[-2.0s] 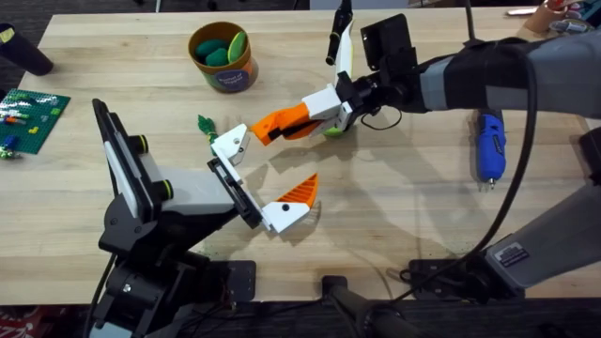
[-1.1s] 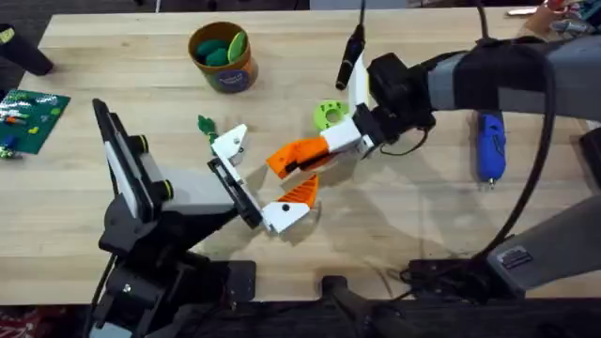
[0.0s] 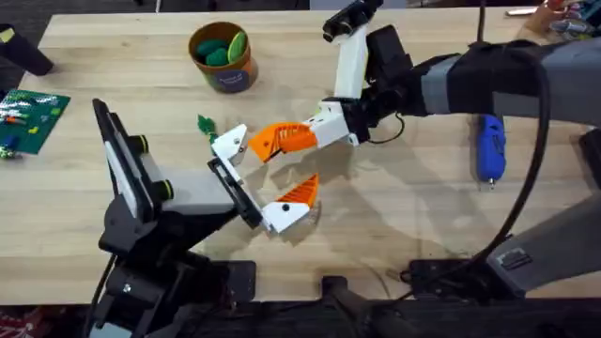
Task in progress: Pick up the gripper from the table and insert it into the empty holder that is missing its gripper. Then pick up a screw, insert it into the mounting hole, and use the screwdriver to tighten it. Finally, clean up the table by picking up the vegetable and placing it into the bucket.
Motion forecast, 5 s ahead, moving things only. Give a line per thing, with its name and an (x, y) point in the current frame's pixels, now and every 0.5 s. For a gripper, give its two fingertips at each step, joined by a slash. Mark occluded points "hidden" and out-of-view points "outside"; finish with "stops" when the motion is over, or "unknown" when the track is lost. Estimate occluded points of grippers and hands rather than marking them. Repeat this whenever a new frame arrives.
orange gripper finger: (269, 140) (266, 143) (261, 144) (256, 135) (255, 135) (249, 136) (246, 135) (244, 133) (244, 135) (244, 136) (252, 141)
left gripper: (244, 125)/(317, 173) (244, 125)/(318, 173) (242, 123)/(316, 170) (239, 122)/(315, 168) (239, 122)/(314, 168) (231, 120)/(308, 159) (228, 119)/(306, 156) (227, 119)/(305, 156) (230, 120)/(307, 158) (234, 122)/(310, 161) (261, 126)/(316, 174)
right gripper: (278, 141)/(283, 149) (274, 143)/(279, 152) (269, 143)/(274, 153) (265, 134)/(270, 146) (264, 134)/(269, 146) (256, 138)/(262, 147) (252, 136)/(259, 147) (249, 134)/(257, 146) (246, 135)/(254, 147) (241, 138)/(250, 149) (250, 125)/(262, 148)

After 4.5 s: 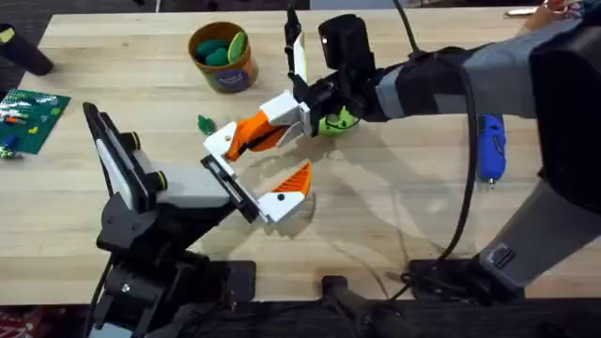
orange gripper finger: (244, 136) (252, 141) (261, 146) stops
left gripper: (234, 122)/(310, 161) (261, 126)/(316, 174) (288, 131)/(321, 186) (291, 131)/(323, 189) (291, 132)/(323, 189) (291, 133)/(323, 189) (291, 133)/(323, 189) (291, 134)/(323, 189) (290, 136)/(321, 186) stops
right gripper: (241, 138)/(250, 149) (250, 125)/(262, 148) (258, 113)/(274, 146) (276, 111)/(283, 141) (304, 124)/(301, 144) (331, 138)/(324, 154) (311, 134)/(309, 148) (292, 130)/(295, 141) (279, 128)/(285, 138) (276, 130)/(283, 140) (278, 131)/(284, 147)

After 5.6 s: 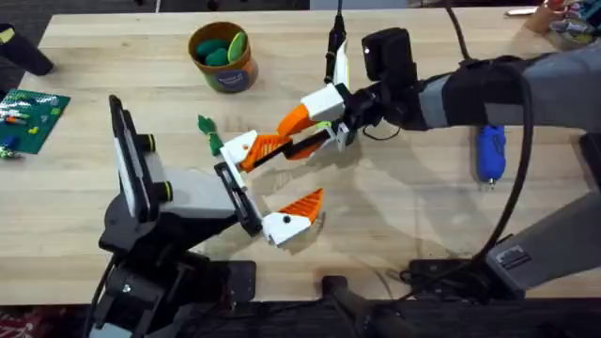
orange gripper finger: (261, 149) (259, 150) (256, 149) (256, 145) (254, 144) (250, 143) (248, 140) (247, 140) (247, 141) (250, 143) (251, 144)
left gripper: (292, 140)/(322, 188) (290, 140)/(321, 187) (288, 139)/(319, 182) (284, 132)/(318, 181) (281, 131)/(317, 178) (279, 131)/(315, 175) (274, 129)/(312, 169) (273, 129)/(312, 167) (273, 130)/(313, 167) (279, 131)/(316, 176) (281, 132)/(317, 177)
right gripper: (279, 133)/(285, 156) (278, 146)/(284, 155) (276, 143)/(282, 154) (271, 135)/(277, 145) (267, 134)/(274, 145) (264, 134)/(271, 146) (259, 131)/(264, 143) (257, 131)/(263, 143) (256, 131)/(267, 146) (250, 134)/(270, 161) (251, 136)/(274, 164)

